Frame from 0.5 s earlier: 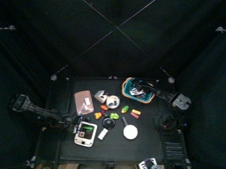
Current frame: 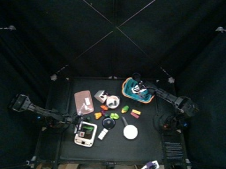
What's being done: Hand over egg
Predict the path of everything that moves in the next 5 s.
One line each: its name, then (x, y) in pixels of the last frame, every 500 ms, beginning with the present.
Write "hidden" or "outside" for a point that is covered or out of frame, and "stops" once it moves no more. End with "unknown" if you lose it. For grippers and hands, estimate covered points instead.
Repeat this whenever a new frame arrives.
brown egg: hidden hidden hidden (131, 105) (130, 111) (130, 116) (127, 117) (124, 118) (123, 118) stops
robot's left gripper: (89, 126) (94, 122) (101, 119) (110, 117) (115, 118) (116, 119) (117, 119) (119, 117) (122, 116) (124, 117) (125, 117)
robot's right gripper: (137, 91) (135, 95) (133, 102) (132, 107) (132, 117) (132, 118) (130, 117) (129, 118) (129, 119) stops

